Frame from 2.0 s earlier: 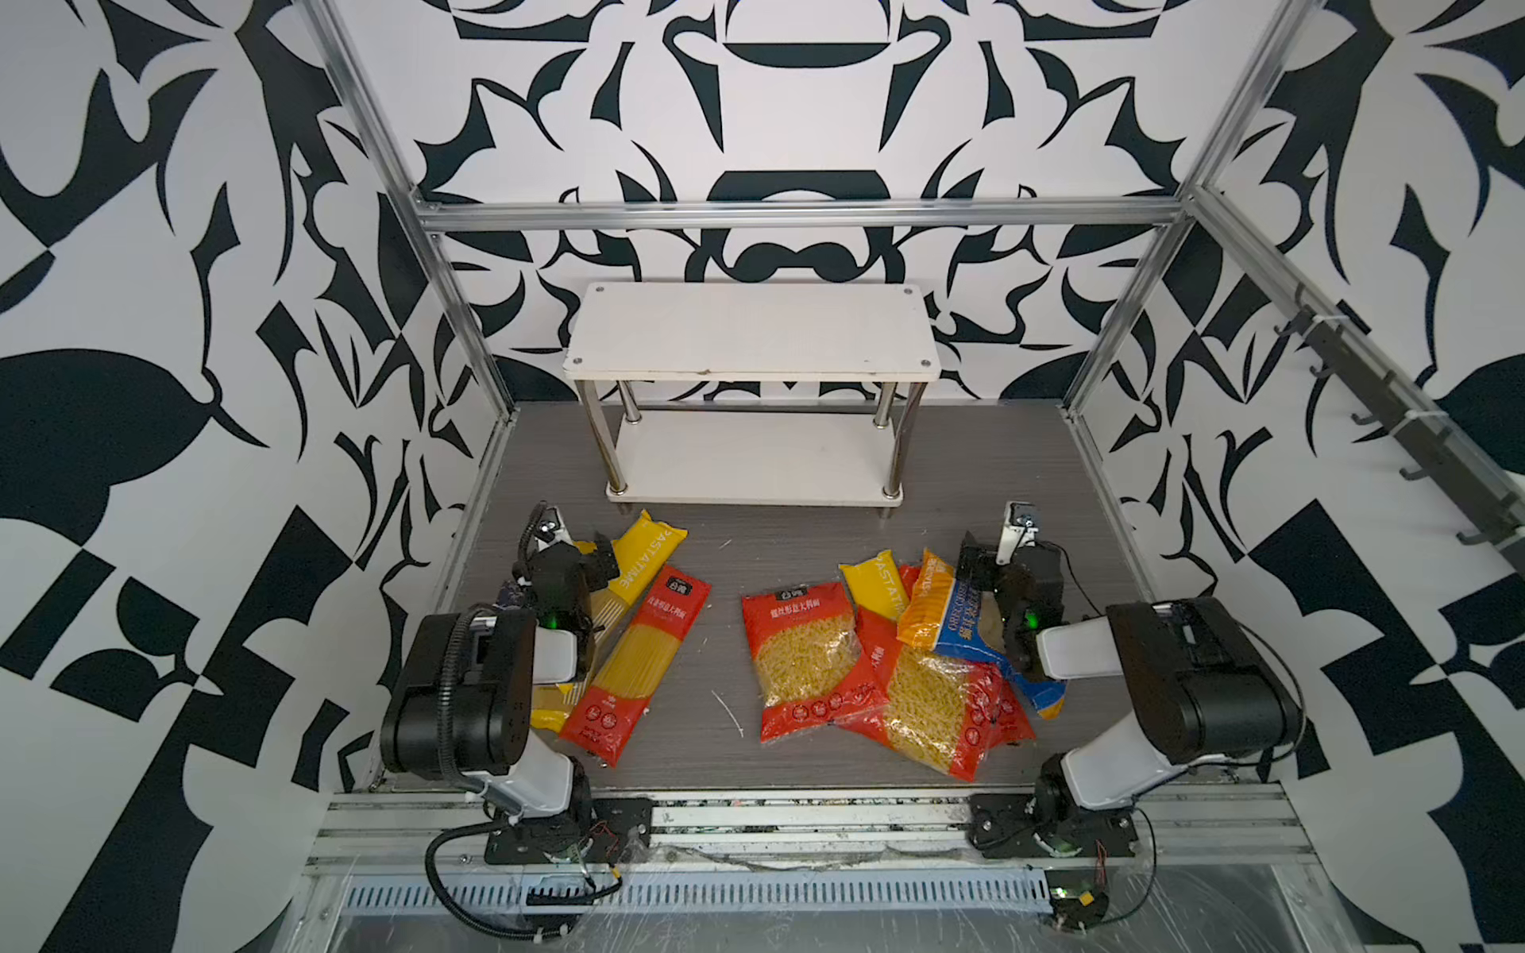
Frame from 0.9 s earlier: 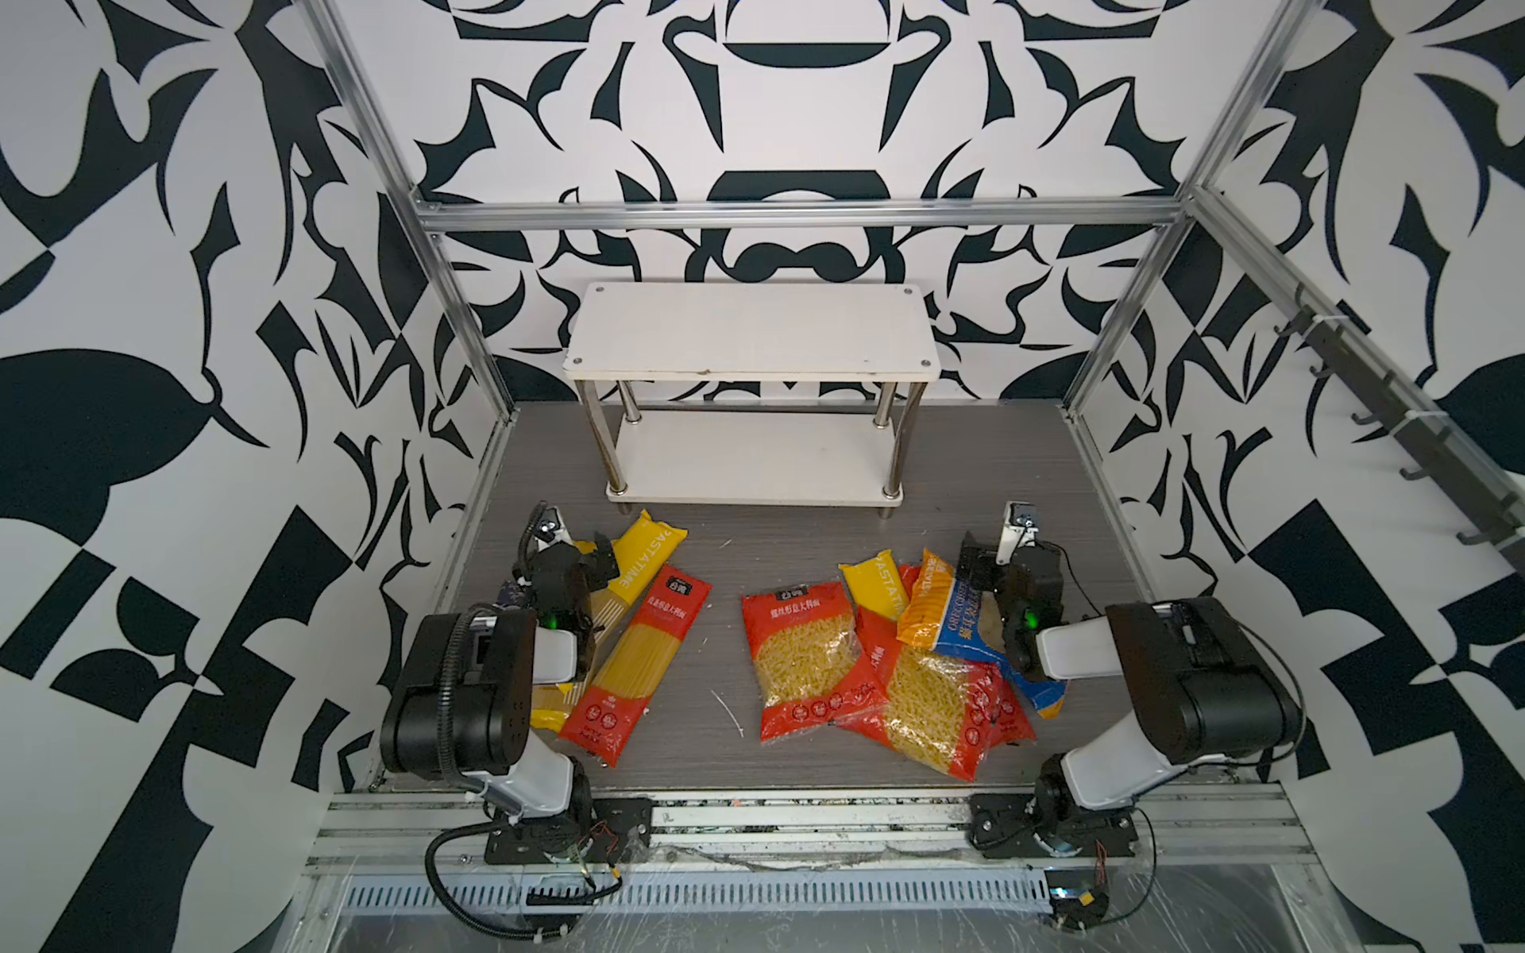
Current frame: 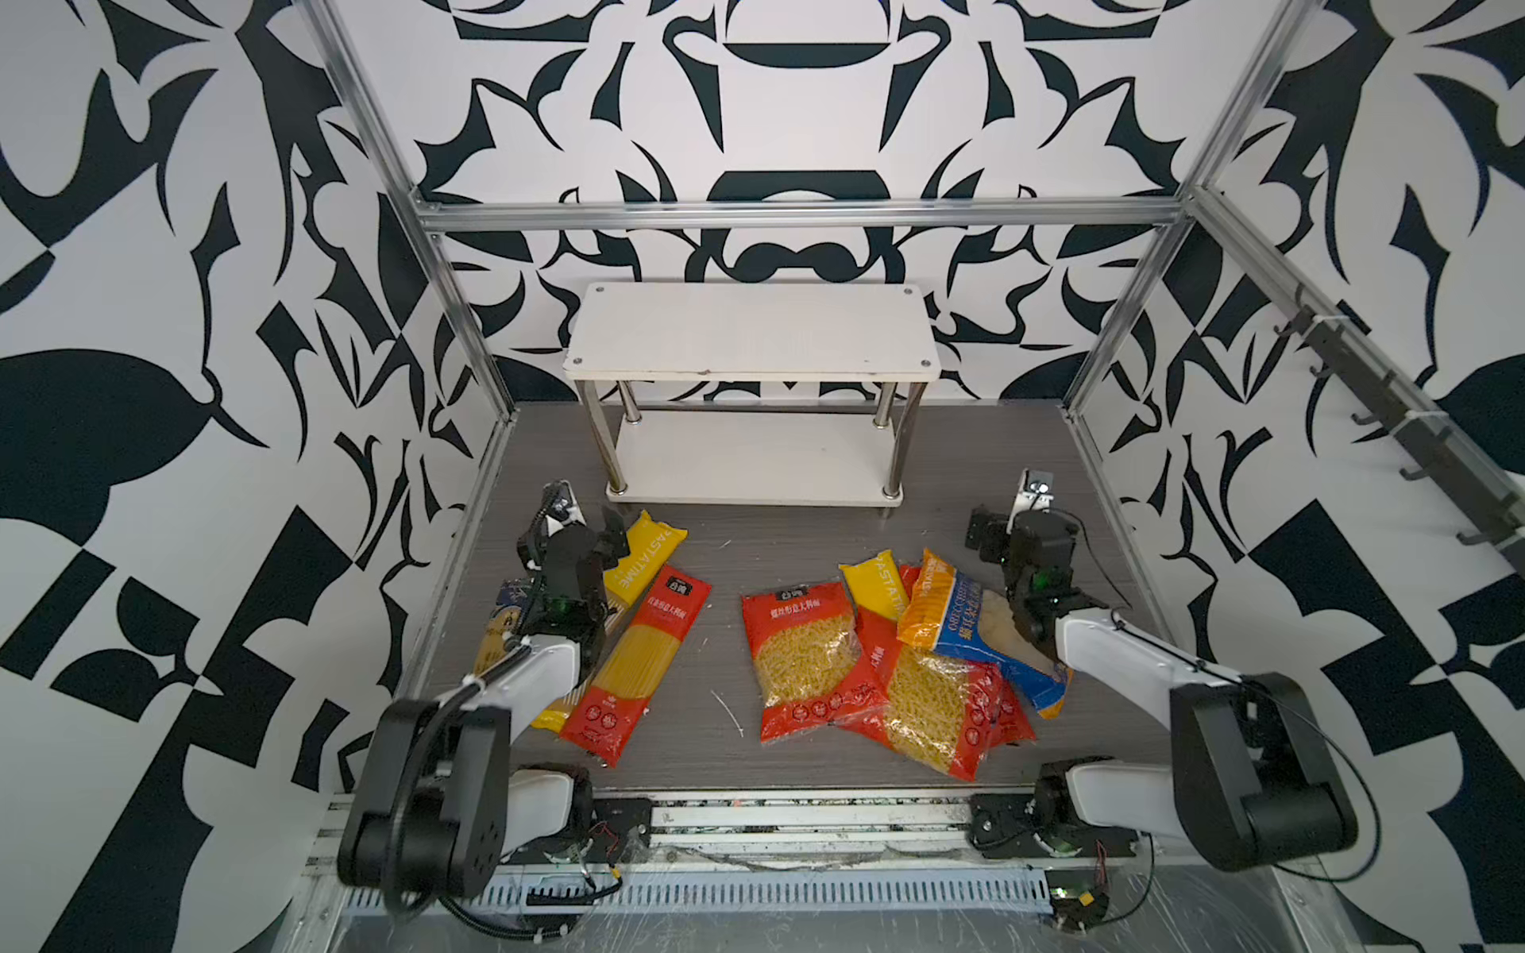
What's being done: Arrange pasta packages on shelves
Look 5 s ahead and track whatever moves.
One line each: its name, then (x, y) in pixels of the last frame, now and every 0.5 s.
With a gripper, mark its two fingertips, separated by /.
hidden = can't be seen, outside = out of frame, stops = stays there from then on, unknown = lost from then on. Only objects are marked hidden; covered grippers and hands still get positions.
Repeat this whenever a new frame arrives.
red spaghetti pack: (636, 662) (636, 662) (636, 662) (636, 662) (636, 662) (637, 662) (714, 653) (801, 619) (807, 619) stops
robot's left gripper: (538, 525)/(599, 509) (549, 544)/(594, 521) (638, 592)/(675, 578) (606, 601)/(644, 580) (611, 591)/(647, 571) (611, 583)/(647, 563) (631, 567)/(664, 548) (737, 606)/(767, 592) (781, 629)/(796, 622) (772, 630)/(796, 621) (741, 577)/(771, 572)
robot's right gripper: (982, 508)/(1044, 518) (925, 540)/(955, 549) (774, 638)/(807, 633) (698, 641)/(730, 645) (657, 630)/(683, 644) (662, 630)/(664, 631) (722, 612)/(722, 612) (820, 593)/(822, 594) (814, 588)/(833, 598) (818, 586)/(822, 588) (816, 578)/(820, 579)

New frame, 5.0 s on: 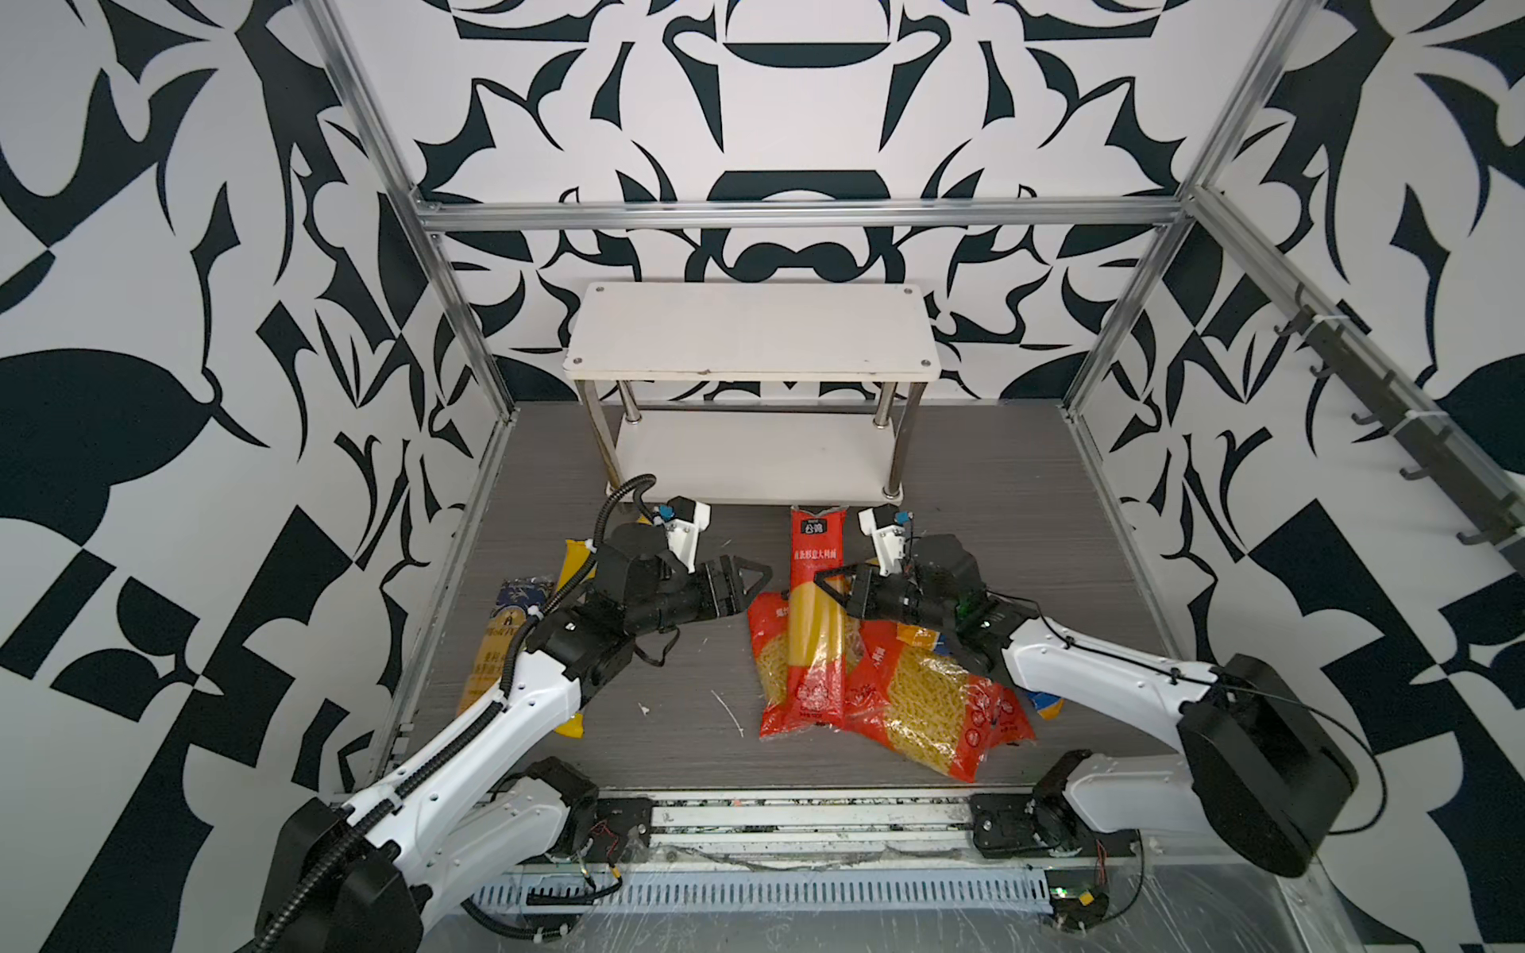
red spaghetti pack: (817, 617) (809, 586) (801, 555) (780, 519) (762, 486) (743, 451) (729, 417) (705, 403) (689, 365) (680, 351) (669, 344)
robot's left gripper: (741, 579)/(771, 573) (744, 568)/(777, 571) (765, 574)/(791, 578) (780, 552)/(792, 556) (782, 534)/(789, 535) (750, 474)/(755, 471) (742, 446)/(747, 440) (703, 430)/(718, 405) (619, 417)/(632, 383) (665, 432)/(679, 397) (668, 415)/(675, 394)
robot's right gripper: (816, 578)/(820, 578) (811, 568)/(814, 567) (798, 520)/(800, 519) (774, 478)/(775, 476) (779, 456)/(784, 453) (792, 479)/(803, 476) (758, 492)/(762, 491) (740, 465)/(741, 466) (703, 414)/(704, 417) (678, 383)/(682, 394) (707, 386)/(715, 408)

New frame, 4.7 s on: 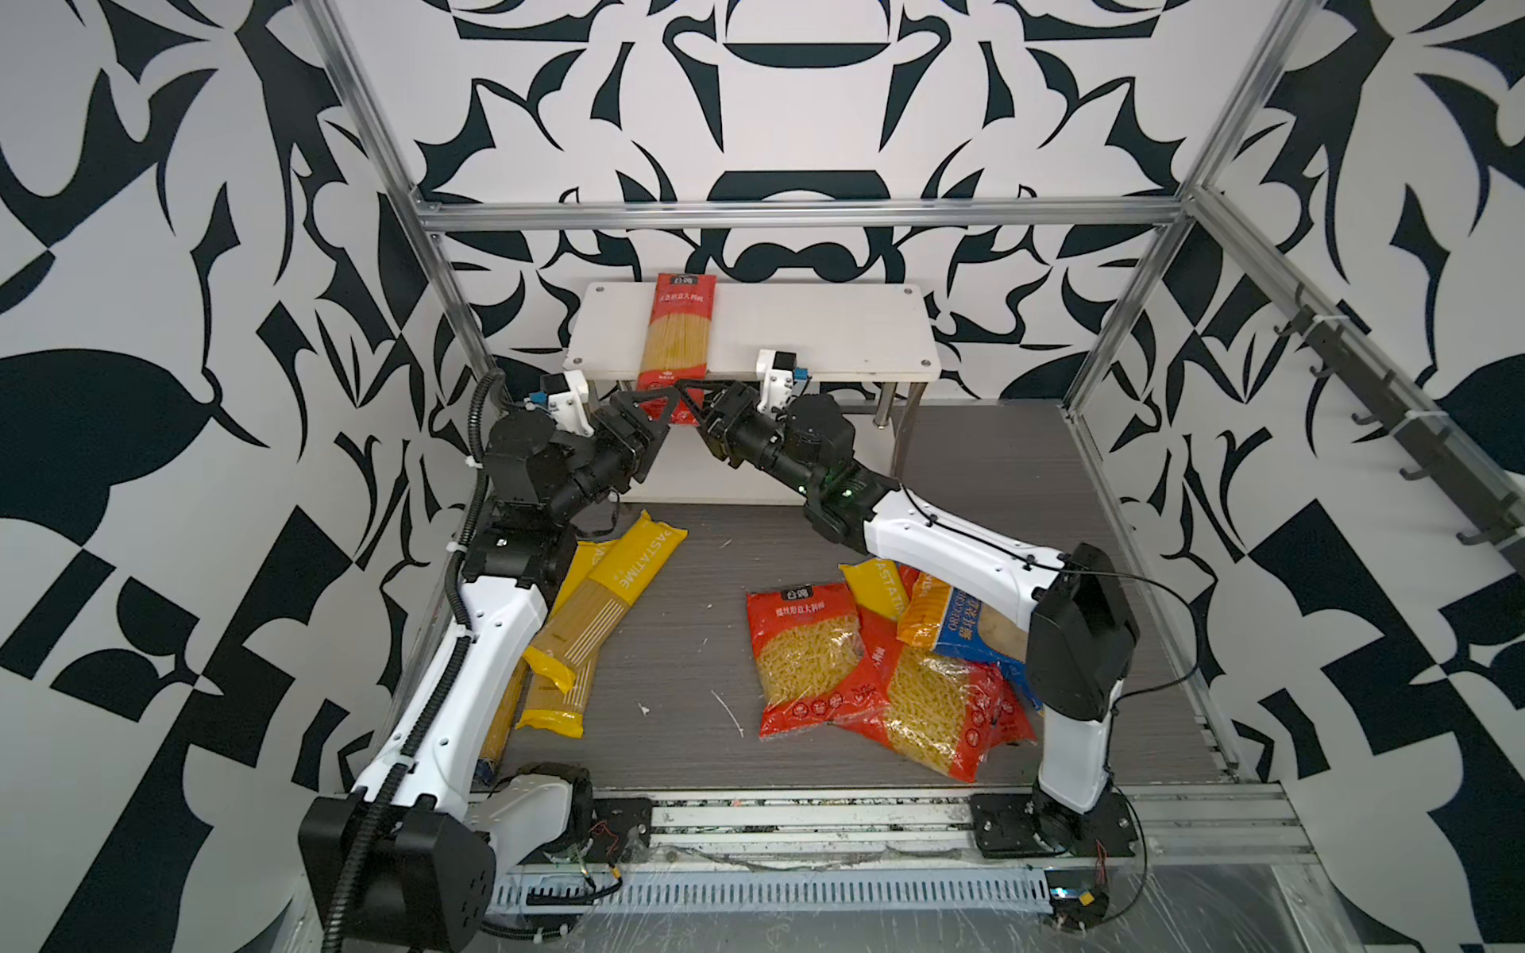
red spaghetti pack: (677, 345) (663, 342) (635, 335) (615, 329) stops
yellow spaghetti pack: (603, 598) (603, 598) (603, 598) (603, 598) (603, 598) (603, 598) (603, 598) (603, 597) (603, 596) (629, 609) (648, 623)
robot's left gripper: (665, 424)/(676, 394) (665, 410)/(670, 398) (611, 386)/(612, 380) (606, 379)/(608, 365) (528, 413)/(541, 367) (536, 528)/(557, 486) (566, 589)/(596, 549) (561, 587)/(592, 548) (561, 584)/(592, 545) (564, 580)/(595, 542) (601, 579)/(637, 546)
robot's right gripper: (679, 382)/(686, 401) (725, 394)/(734, 415) (773, 459)/(787, 475) (795, 485)/(809, 501) (791, 491)/(805, 505) (739, 566)/(757, 575) (662, 605)/(685, 616) (623, 599)/(645, 614) (612, 599)/(618, 605) (641, 608)/(644, 610) (663, 619)/(677, 623)

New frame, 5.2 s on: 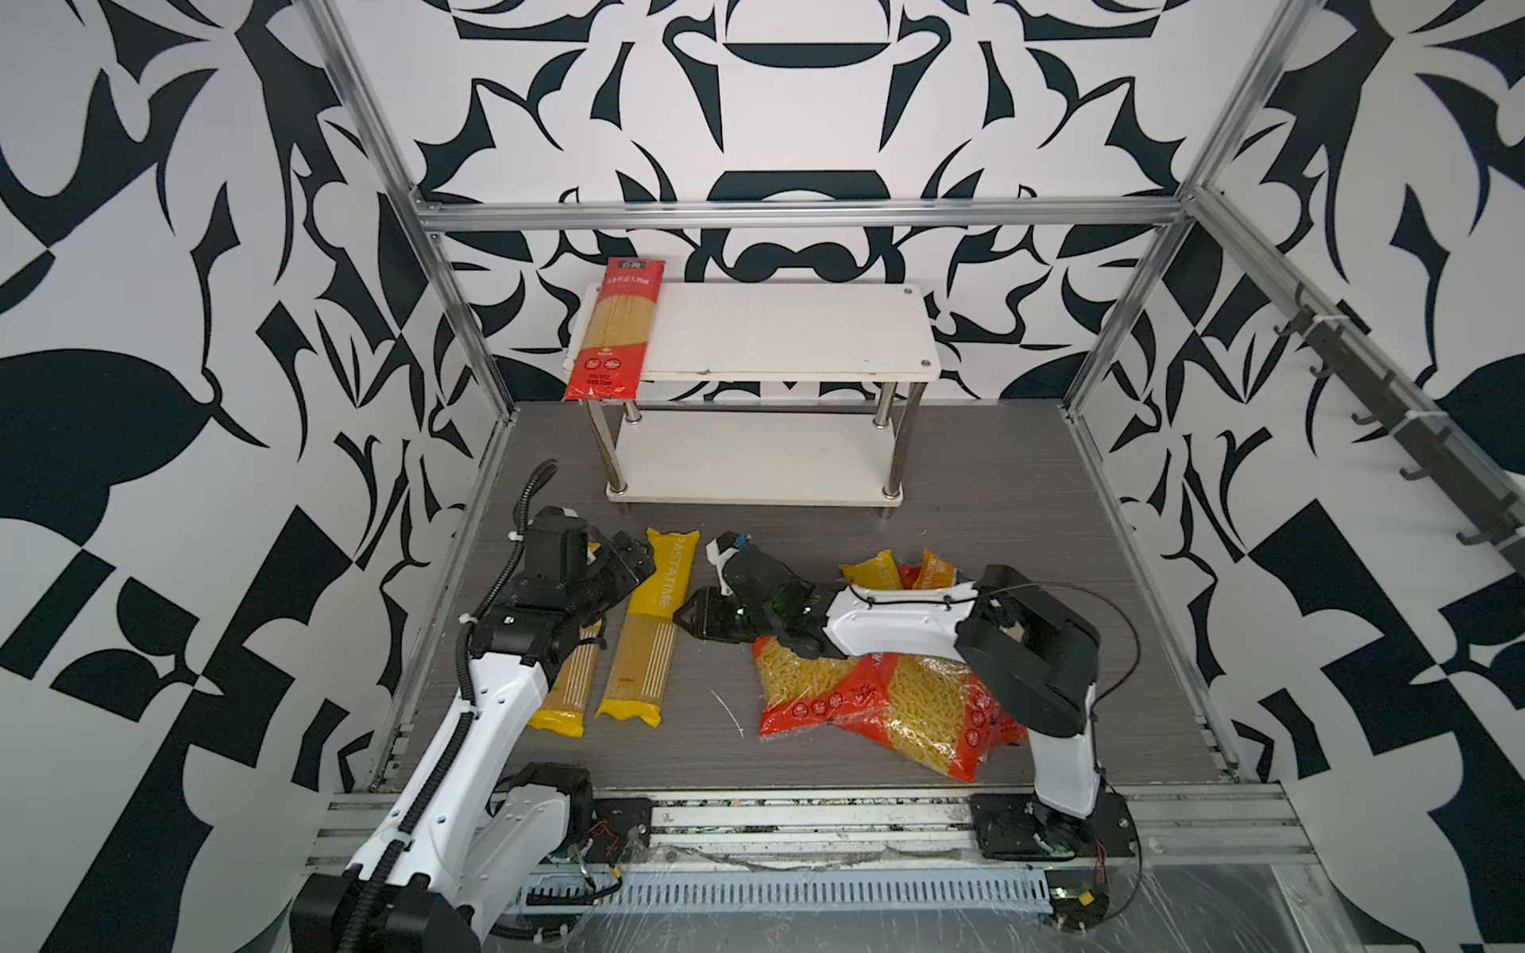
red macaroni bag: (810, 658) (810, 658) (810, 658) (796, 654) (751, 644) (720, 636) stops
red fusilli bag: (922, 698) (922, 698) (919, 698) (900, 699) (851, 695) (822, 684) stops
blue and orange pasta bag: (989, 631) (989, 631) (989, 631) (989, 631) (994, 629) (1025, 618) (1044, 611) stops
robot's left gripper: (613, 577)/(649, 547) (686, 613)/(730, 598) (783, 621)/(830, 624) (814, 611)/(860, 616) (813, 608)/(859, 613) (816, 609)/(862, 614) (840, 610)/(886, 618) (886, 628)/(931, 638) (891, 622)/(921, 627) (879, 627)/(904, 629) (883, 629)/(908, 632)
robot's right gripper: (677, 614)/(693, 616) (809, 611)/(831, 608) (920, 662)/(976, 665) (930, 688)/(978, 705) (846, 684)/(887, 694) (922, 592)/(968, 609) (943, 586)/(989, 600) (944, 636)/(993, 658) (926, 632)/(959, 657) (922, 644)/(953, 667) (925, 642)/(940, 652)

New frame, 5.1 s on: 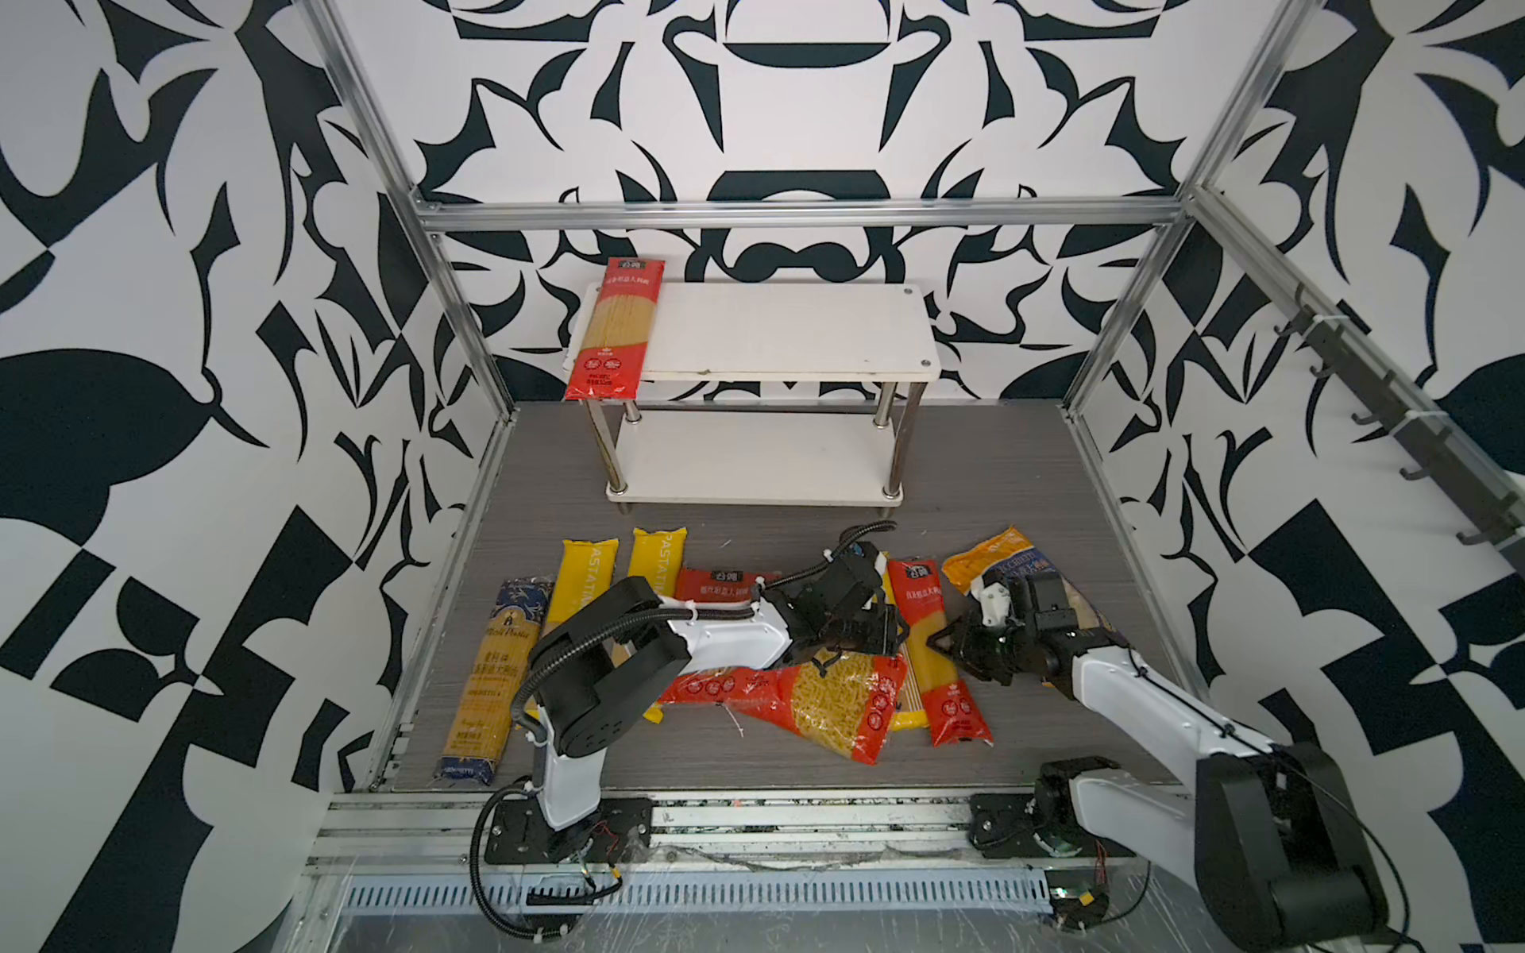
red spaghetti pack: (937, 650) (939, 653) (914, 637) (839, 627) (805, 618) (785, 556) (766, 494) (739, 414) (711, 363) (698, 344) (698, 346)
robot's left gripper: (883, 627)/(908, 630) (866, 592)/(894, 592) (842, 597)/(877, 585) (825, 570)/(847, 561) (802, 552)/(812, 551) (786, 496)/(795, 494) (756, 429)/(767, 423) (668, 392)/(692, 367) (620, 418)/(649, 391) (638, 439)/(666, 411) (627, 436)/(658, 410)
robot's right gripper: (928, 643)/(937, 649) (932, 642)/(935, 644) (915, 629)/(917, 630) (836, 623)/(839, 624) (805, 609)/(820, 607) (793, 618)/(809, 606) (776, 574)/(779, 572) (737, 481)/(739, 483) (699, 391)/(702, 396) (695, 375)/(708, 396) (683, 410)/(703, 430)

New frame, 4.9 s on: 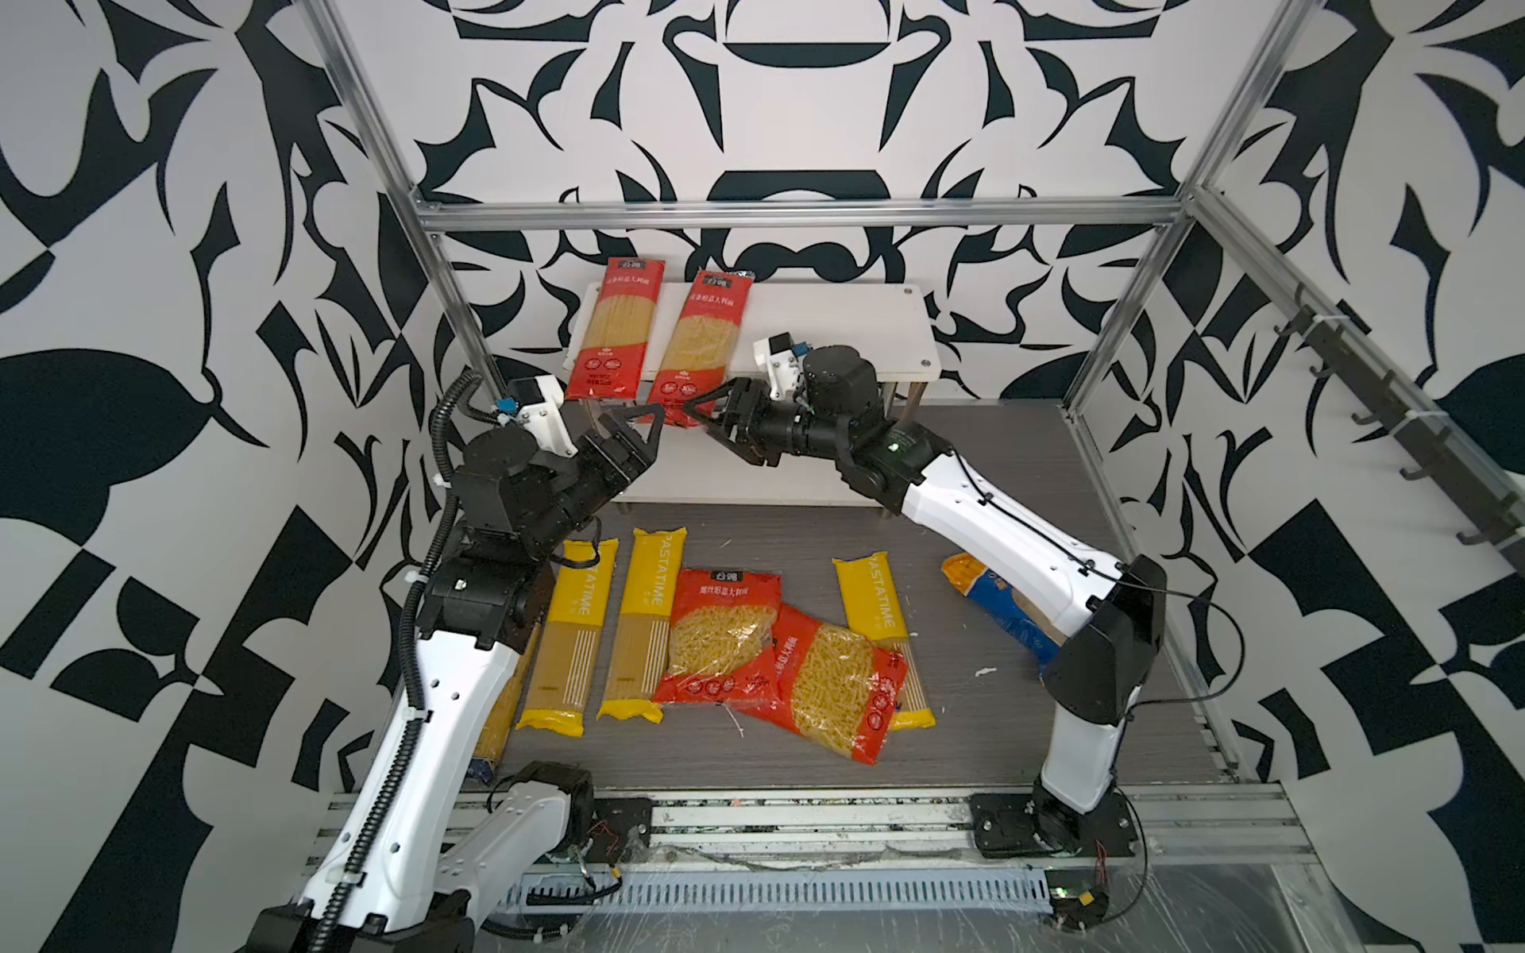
yellow spaghetti pack: (569, 636) (569, 636) (569, 636) (569, 636) (569, 636) (569, 636) (569, 636) (572, 635) (586, 632) (611, 628) (617, 627)
dark blue spaghetti pack: (496, 679) (496, 679) (496, 679) hidden hidden hidden hidden (501, 676) (526, 659) (556, 649) (560, 648)
robot's left gripper: (629, 436)/(659, 410) (615, 444)/(648, 418) (576, 453)/(614, 426) (567, 458)/(605, 431) (572, 466)/(609, 439) (579, 558)/(614, 529) (520, 622)/(556, 579) (458, 675)/(475, 618) (499, 654)/(519, 603) (548, 633)/(570, 585) (512, 648)/(536, 595)
robot's right gripper: (684, 406)/(703, 425) (674, 413)/(687, 424) (683, 405)/(684, 406) (669, 400)/(670, 401) (671, 405)/(686, 416) (728, 523)/(746, 528) (714, 612)/(730, 616) (673, 619)/(686, 621) (667, 623)/(680, 625) (630, 624)/(643, 625) (574, 652)/(586, 651)

